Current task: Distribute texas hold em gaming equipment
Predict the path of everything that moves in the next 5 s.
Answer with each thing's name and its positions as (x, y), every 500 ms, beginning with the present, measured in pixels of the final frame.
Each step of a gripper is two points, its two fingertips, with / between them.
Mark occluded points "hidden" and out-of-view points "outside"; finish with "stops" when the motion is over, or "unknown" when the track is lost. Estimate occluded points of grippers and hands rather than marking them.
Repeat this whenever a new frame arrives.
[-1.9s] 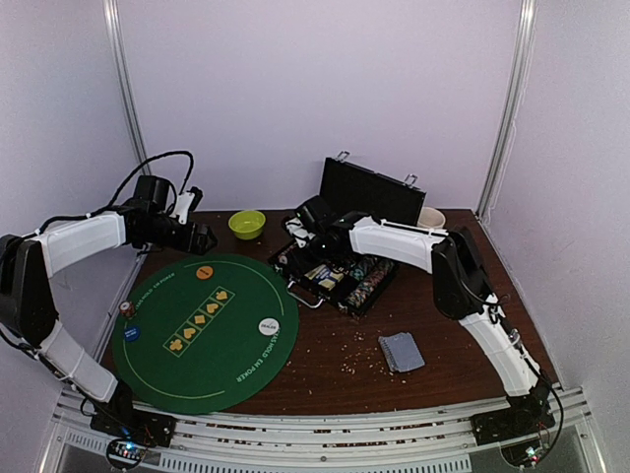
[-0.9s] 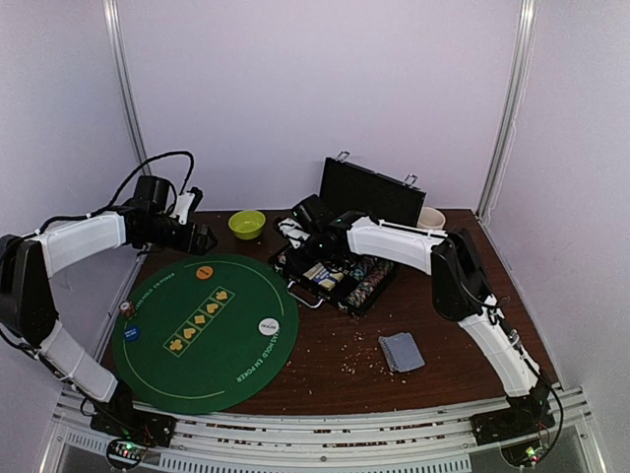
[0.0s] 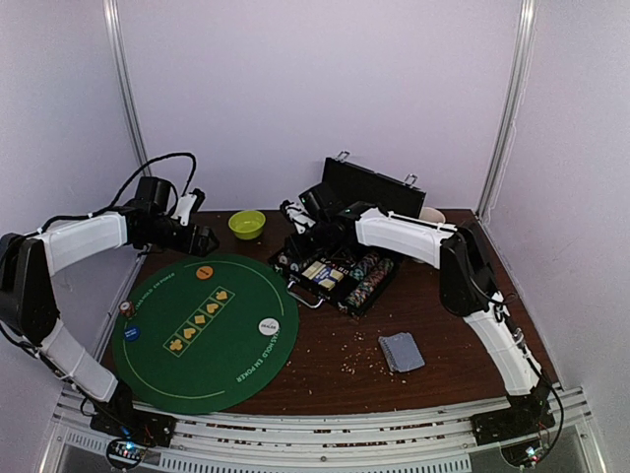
small stack of poker chips: (294, 266) (294, 266) hidden hidden hidden hidden hidden hidden hidden (288, 251) (286, 236)
left gripper: (219, 243)/(211, 252) (219, 244)/(211, 254) (220, 245)/(212, 254) (221, 245)/(213, 255) (221, 246)/(213, 255) (222, 246)/(214, 255) (222, 246)/(214, 255) (222, 246)/(214, 255) (222, 246)/(214, 255) (220, 235)/(210, 246) (253, 248)/(236, 261)
right gripper: (286, 252)/(297, 261) (290, 255)/(300, 264) (290, 257)/(300, 265) (288, 258)/(298, 266) (286, 260)/(297, 267) (284, 259)/(294, 267) (288, 265)/(297, 272) (290, 266)/(298, 273) (290, 266)/(298, 273) (286, 249)/(294, 255) (282, 233)/(291, 239)

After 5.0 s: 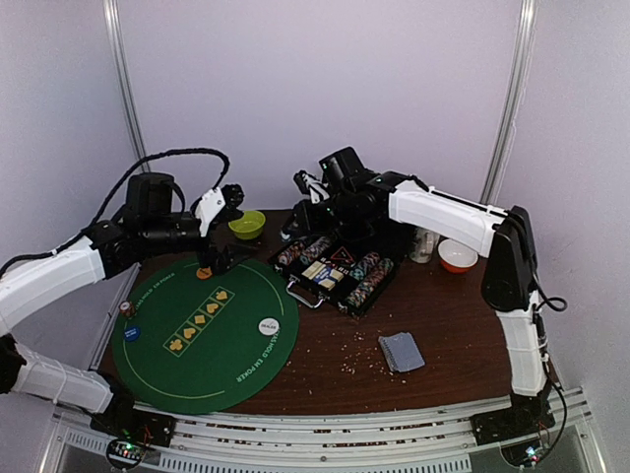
small stack of poker chips: (285, 235) (276, 250) (266, 266) hidden hidden (258, 288) hidden hidden hidden hidden hidden
left gripper: (257, 249)/(239, 262) (267, 255)/(255, 271) (278, 262)/(270, 280) (279, 262)/(273, 277) (278, 266)/(274, 278) (264, 291)/(263, 304) (249, 313)/(242, 323) (227, 289)/(219, 297) (205, 263)/(196, 267) (190, 264)/(179, 265) (189, 266)/(176, 267)
right gripper: (282, 232)/(290, 237) (273, 246)/(280, 254) (264, 261)/(270, 271) (264, 261)/(270, 272) (267, 259)/(273, 273) (278, 260)/(285, 273) (303, 252)/(312, 264) (327, 257)/(338, 268) (352, 263)/(363, 274) (355, 270)/(368, 280) (355, 271)/(368, 282)

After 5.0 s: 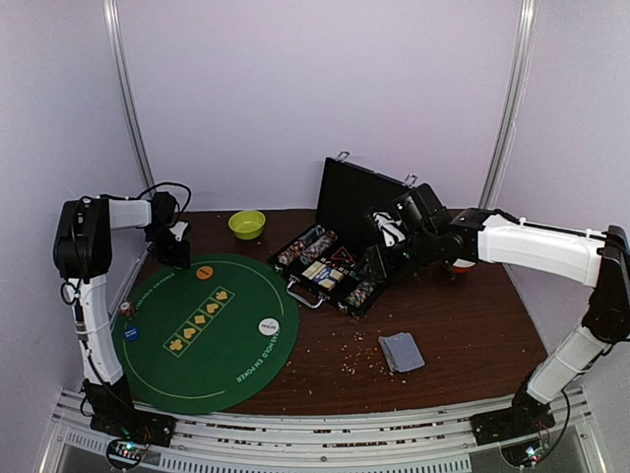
left gripper: (189, 266)/(176, 267) (190, 266)/(177, 267) (191, 266)/(177, 267) (192, 266)/(177, 267) (196, 258)/(180, 260) (201, 234)/(190, 239) (196, 208)/(186, 219) (216, 249)/(202, 261) (221, 252)/(204, 264) (223, 254)/(206, 265) (225, 256)/(208, 267)
right gripper: (355, 271)/(368, 282) (355, 271)/(368, 282) (355, 269)/(368, 280) (355, 267)/(368, 278) (355, 264)/(368, 276) (355, 259)/(368, 272) (352, 261)/(364, 275) (387, 335)/(397, 343) (397, 357)/(409, 367) (389, 362)/(400, 372) (375, 362)/(386, 376)

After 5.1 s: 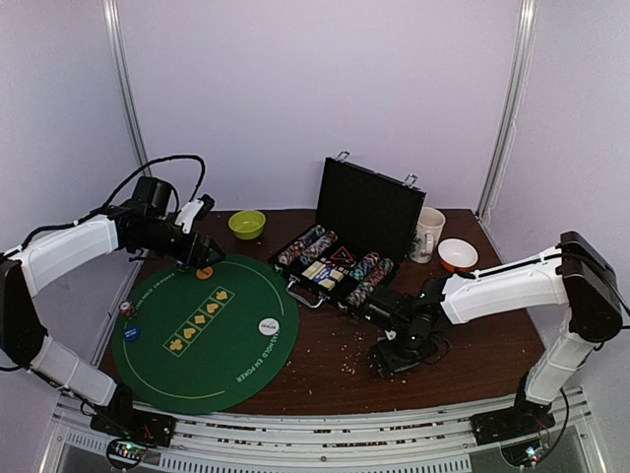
blue-backed deck of cards: (398, 353) (381, 348) (330, 336) (297, 326) (293, 324) (291, 322) (295, 323) (296, 323) (293, 322) stops
left gripper: (225, 256)/(208, 267) (231, 261)/(214, 271) (257, 283)/(249, 290) (274, 290)/(267, 300) (282, 298)/(276, 314) (287, 307)/(282, 321) (293, 310)/(288, 319) (295, 309)/(290, 315) (292, 305)/(287, 313) (293, 303)/(288, 312) (294, 299)/(290, 310)
right gripper: (373, 363)/(384, 376) (368, 350)/(380, 366) (327, 333)/(334, 344) (298, 324)/(303, 334) (295, 321)/(300, 331) (293, 319)/(298, 330) (312, 333)/(317, 345) (320, 343)/(324, 357) (307, 339)/(310, 353) (304, 325)/(309, 337) (304, 322)/(310, 334)

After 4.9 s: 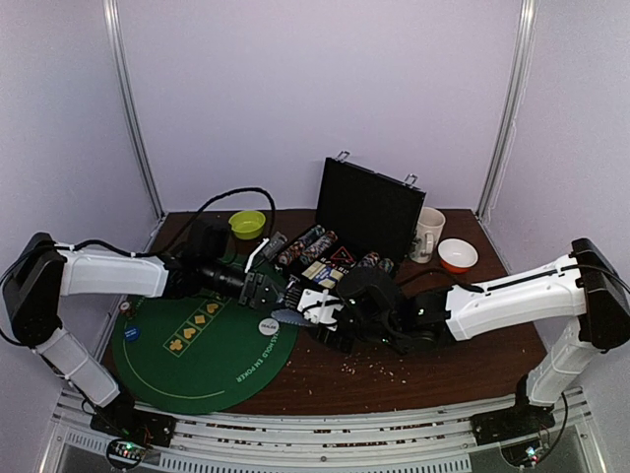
blue-backed deck of cards: (293, 317) (295, 319) (294, 316) (293, 314) (291, 311) (288, 307) (287, 306) (287, 305) (286, 305) (286, 304) (294, 301)
right gripper: (304, 322)/(310, 334) (305, 322)/(312, 334) (304, 320)/(310, 331) (303, 318)/(310, 329) (299, 315)/(306, 327) (295, 312)/(301, 325) (293, 313)/(300, 327) (292, 314)/(299, 330) (288, 311)/(296, 327) (289, 311)/(296, 327) (310, 309)/(310, 322)

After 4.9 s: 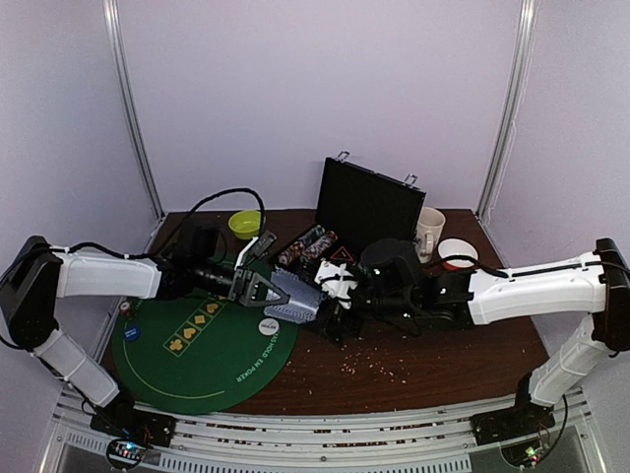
blue-backed deck of cards: (293, 298) (301, 315) (320, 333) (337, 349) (337, 352) (337, 359) (337, 356) (338, 354) stops
left gripper: (289, 297)/(285, 303) (299, 313)/(295, 319) (318, 330)/(314, 336) (336, 345)/(331, 351) (338, 345)/(333, 351) (336, 342)/(330, 348) (333, 341)/(327, 347) (331, 341)/(325, 347) (329, 341)/(323, 347) stops
right gripper: (306, 311)/(305, 326) (324, 306)/(326, 314) (335, 322)/(338, 331) (345, 336)/(349, 346) (343, 337)/(349, 346) (342, 339)/(348, 349) (362, 348)/(364, 360) (364, 354)/(364, 368) (347, 351)/(351, 364) (342, 347)/(347, 360) (341, 355)/(349, 367)

